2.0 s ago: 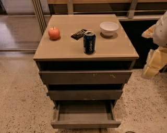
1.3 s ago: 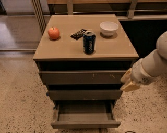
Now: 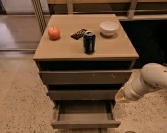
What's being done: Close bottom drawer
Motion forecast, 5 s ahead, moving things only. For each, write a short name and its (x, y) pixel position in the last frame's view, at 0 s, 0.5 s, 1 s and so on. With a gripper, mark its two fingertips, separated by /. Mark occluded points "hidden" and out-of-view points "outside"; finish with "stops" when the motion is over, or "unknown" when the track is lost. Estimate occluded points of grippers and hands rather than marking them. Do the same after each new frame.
robot gripper with yellow fingers: (115, 98)/(116, 100) (112, 103)/(113, 105) (109, 109)/(110, 111) (108, 112)/(109, 114) (108, 118)/(108, 120) (105, 125)/(106, 127) (105, 126)/(105, 128) (104, 127)/(104, 129) (102, 127)/(103, 129) (101, 126)/(102, 128) (100, 125)/(101, 127)

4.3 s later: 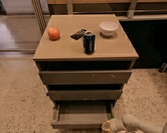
gray bottom drawer: (86, 114) (85, 114) (85, 112) (85, 110) (85, 107) (85, 104) (85, 103) stops
robot gripper with yellow fingers: (102, 126)/(102, 128) (101, 125)/(101, 127) (100, 123)/(101, 125) (100, 119)/(101, 121) (101, 114)/(101, 116) (100, 110)/(100, 112) (99, 108)/(99, 110) (99, 110)/(99, 112) (100, 115)/(101, 117) (100, 115)/(101, 117) (101, 113)/(102, 119)

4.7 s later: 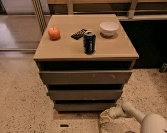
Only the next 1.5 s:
robot gripper with yellow fingers: (100, 115)/(101, 117) (102, 113)/(102, 120) (103, 111)/(103, 122) (104, 109)/(104, 124)

